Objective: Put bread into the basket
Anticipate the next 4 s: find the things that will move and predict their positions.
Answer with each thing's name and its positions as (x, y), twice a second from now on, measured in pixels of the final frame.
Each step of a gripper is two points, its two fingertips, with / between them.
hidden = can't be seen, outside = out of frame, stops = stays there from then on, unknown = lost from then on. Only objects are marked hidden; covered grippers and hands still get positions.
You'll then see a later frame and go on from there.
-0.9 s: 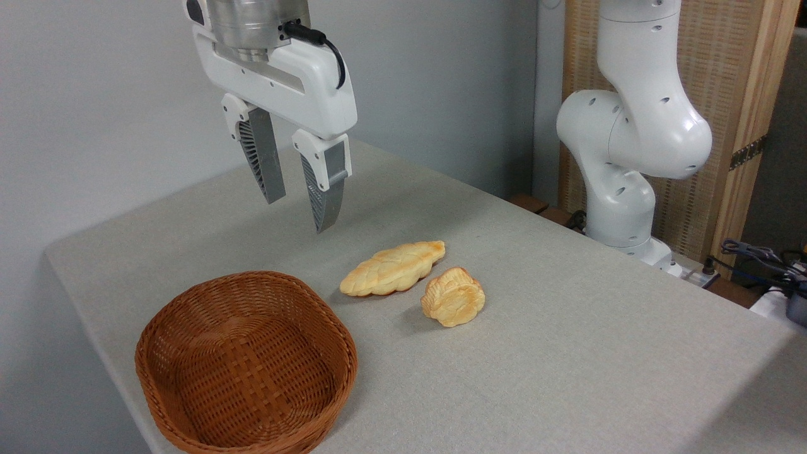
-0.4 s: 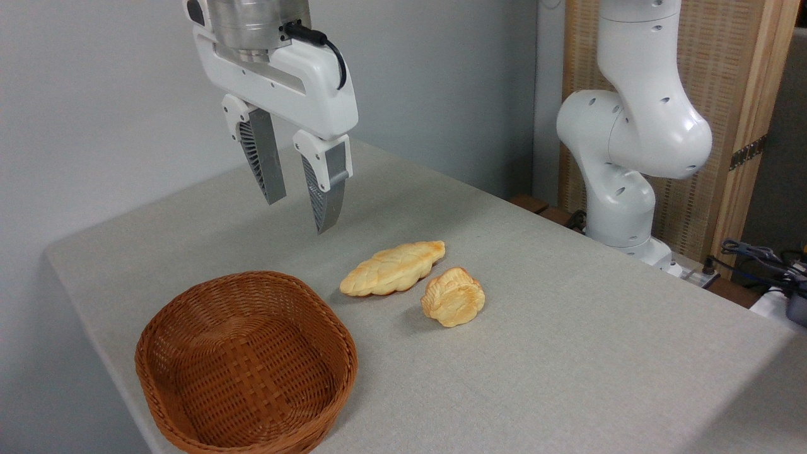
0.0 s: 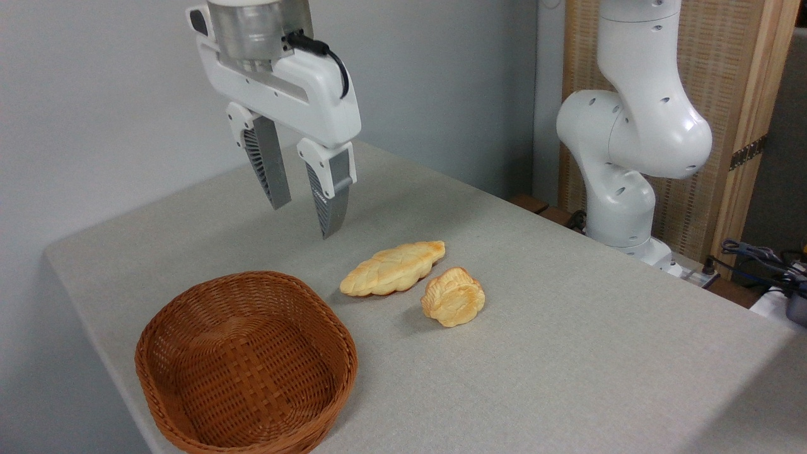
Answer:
long golden bread: (392, 269) (392, 269) (392, 269) (389, 265) (383, 254) (376, 244) (327, 227) (230, 256) (239, 336)
robot gripper: (282, 206)/(332, 235) (310, 207)/(348, 237) (350, 230)/(376, 260) (374, 243)/(390, 270) (371, 239)/(384, 261) (368, 235)/(378, 252) (326, 221)/(332, 237) (234, 249)/(241, 267) (210, 245)/(221, 279)

